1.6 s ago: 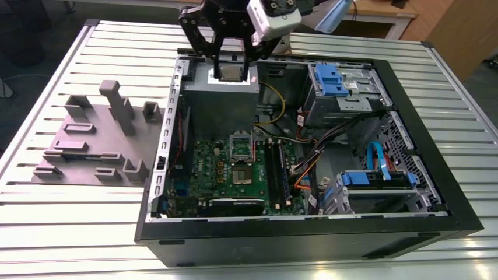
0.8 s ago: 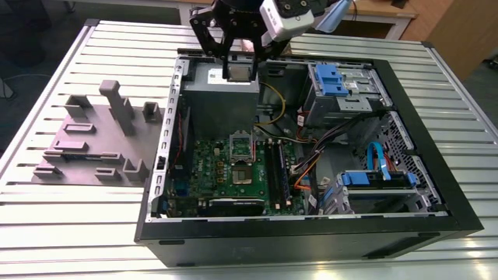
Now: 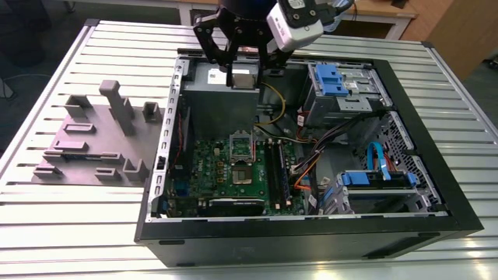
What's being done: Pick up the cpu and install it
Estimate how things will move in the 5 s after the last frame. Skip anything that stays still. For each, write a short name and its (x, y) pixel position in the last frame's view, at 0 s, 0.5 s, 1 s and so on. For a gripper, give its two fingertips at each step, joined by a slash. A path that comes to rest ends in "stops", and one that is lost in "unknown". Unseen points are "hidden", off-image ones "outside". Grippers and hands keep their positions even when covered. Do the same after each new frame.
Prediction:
silver square CPU: (244, 81) (248, 81) (251, 82) (251, 86) (251, 90) (251, 93) (251, 97) (252, 101) (252, 105) (252, 109) (252, 114)
gripper: (255, 86)/(231, 86) (263, 87)/(239, 86) (264, 87)/(240, 86) (264, 87)/(240, 86) (264, 87)/(240, 87) (264, 96)/(240, 95) (265, 102)/(241, 102) (266, 109)/(242, 108) (266, 115)/(242, 114) (266, 119)/(242, 119) (266, 120)/(242, 119)

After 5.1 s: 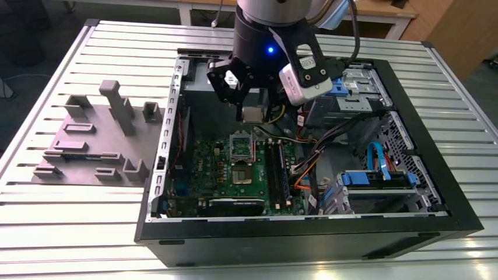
silver square CPU: (252, 114) (252, 116) (252, 118) (251, 123) (251, 129) (250, 134) (250, 138) (249, 143) (248, 146) (248, 149) (248, 152)
gripper: (266, 120)/(242, 119) (266, 120)/(242, 119) (265, 122)/(242, 121) (264, 127)/(242, 127) (264, 135)/(241, 134) (263, 138)/(241, 138) (263, 142)/(241, 142) (262, 147)/(241, 147) (262, 150)/(241, 150) (261, 153)/(240, 153) (261, 155)/(240, 156)

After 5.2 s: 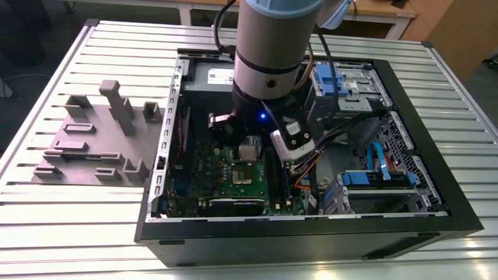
silver square CPU: (247, 153) (247, 154) (247, 156) (247, 159) (246, 162) (246, 165) (246, 167) (245, 170) stops
gripper: (261, 156)/(240, 157) (260, 159)/(240, 159) (260, 159)/(240, 159) (260, 161)/(240, 162) (260, 165)/(240, 165) (259, 168)/(240, 169) (259, 172)/(239, 172) (258, 174)/(239, 174) stops

